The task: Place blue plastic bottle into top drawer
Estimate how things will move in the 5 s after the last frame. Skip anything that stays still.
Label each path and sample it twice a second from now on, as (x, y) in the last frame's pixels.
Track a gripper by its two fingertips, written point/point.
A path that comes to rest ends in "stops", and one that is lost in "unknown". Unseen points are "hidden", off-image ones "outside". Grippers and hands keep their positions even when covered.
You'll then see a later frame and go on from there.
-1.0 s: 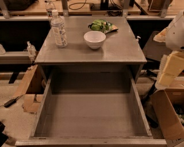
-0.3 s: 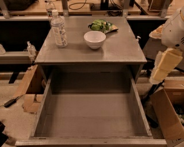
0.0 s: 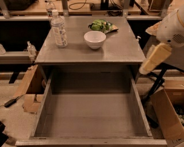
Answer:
clear plastic bottle with white cap and label: (59, 30) (59, 30) (59, 30) (59, 30) (59, 30) (59, 30) (59, 30) (59, 30) (55, 31) (54, 32) (53, 32)
robot gripper with yellow fingers: (142, 71)/(146, 31) (128, 52)/(139, 23) (108, 34)/(126, 13) (96, 31)/(114, 11) (85, 28)/(103, 9) (73, 27)/(90, 9) (62, 28)/(77, 12) (51, 29)/(64, 16) (45, 31)/(54, 22) (46, 30)/(51, 24) (45, 30)/(50, 24)

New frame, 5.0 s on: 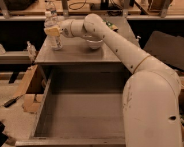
clear plastic bottle with white cap and label: (53, 32) (54, 30) (56, 31) (57, 50) (60, 66) (61, 70) (65, 81) (67, 86) (69, 90) stops
robot gripper with yellow fingers: (45, 30)/(50, 24) (45, 29)/(51, 23) (46, 30)/(53, 22) (48, 49)/(55, 41) (50, 67)/(57, 58) (52, 71)/(58, 62) (57, 83)/(63, 73) (59, 88)/(65, 78) (62, 92)/(67, 83) stops

